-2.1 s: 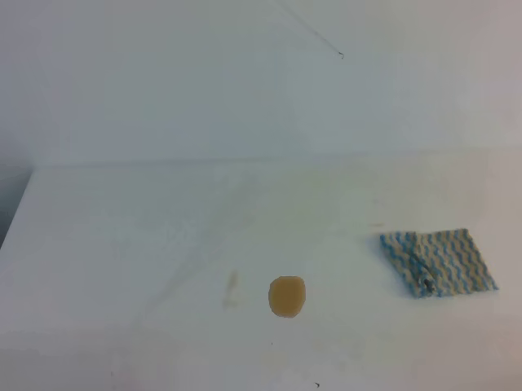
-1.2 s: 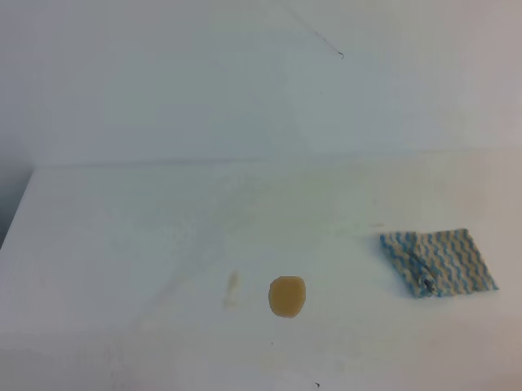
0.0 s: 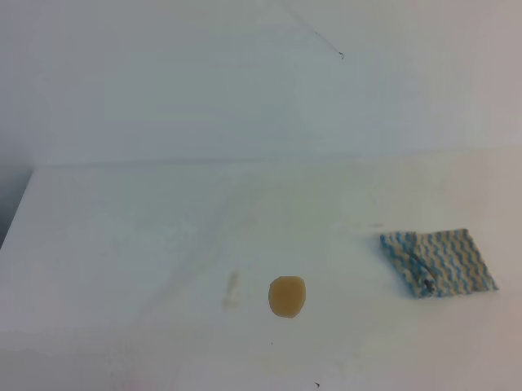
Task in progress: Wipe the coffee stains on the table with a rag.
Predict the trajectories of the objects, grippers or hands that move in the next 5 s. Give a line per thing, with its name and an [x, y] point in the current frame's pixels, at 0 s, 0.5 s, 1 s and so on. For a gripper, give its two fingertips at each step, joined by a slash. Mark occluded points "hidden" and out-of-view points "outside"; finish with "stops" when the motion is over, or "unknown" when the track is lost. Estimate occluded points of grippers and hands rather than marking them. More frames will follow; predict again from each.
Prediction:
blue and beige wavy-striped rag: [439, 263] [439, 263] [439, 263] [439, 263] [439, 263] [439, 263] [439, 263] [398, 267] [348, 271] [309, 286] [273, 303]
robot's right gripper: outside outside outside outside [488, 230]/outside [423, 241]/[479, 233] [408, 272]/[456, 264] [413, 276]/[423, 274] [341, 266]/[344, 265] [283, 304]/[286, 303] [241, 304]/[244, 303]

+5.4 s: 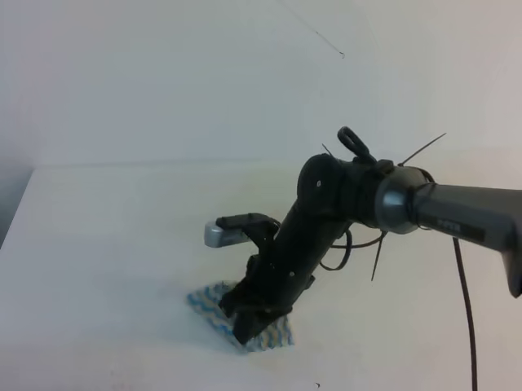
blue and beige wavy-striped rag: [244, 316] [294, 285] [349, 259] [363, 259] [367, 264] stops
robot's right gripper: [240, 322]/[243, 321] [295, 303]/[298, 302] [357, 252]/[360, 252] [381, 237]/[400, 234] [365, 184]/[427, 164] [445, 60]/[468, 46] [460, 50]/[460, 50] [479, 49]/[480, 48] outside outside outside

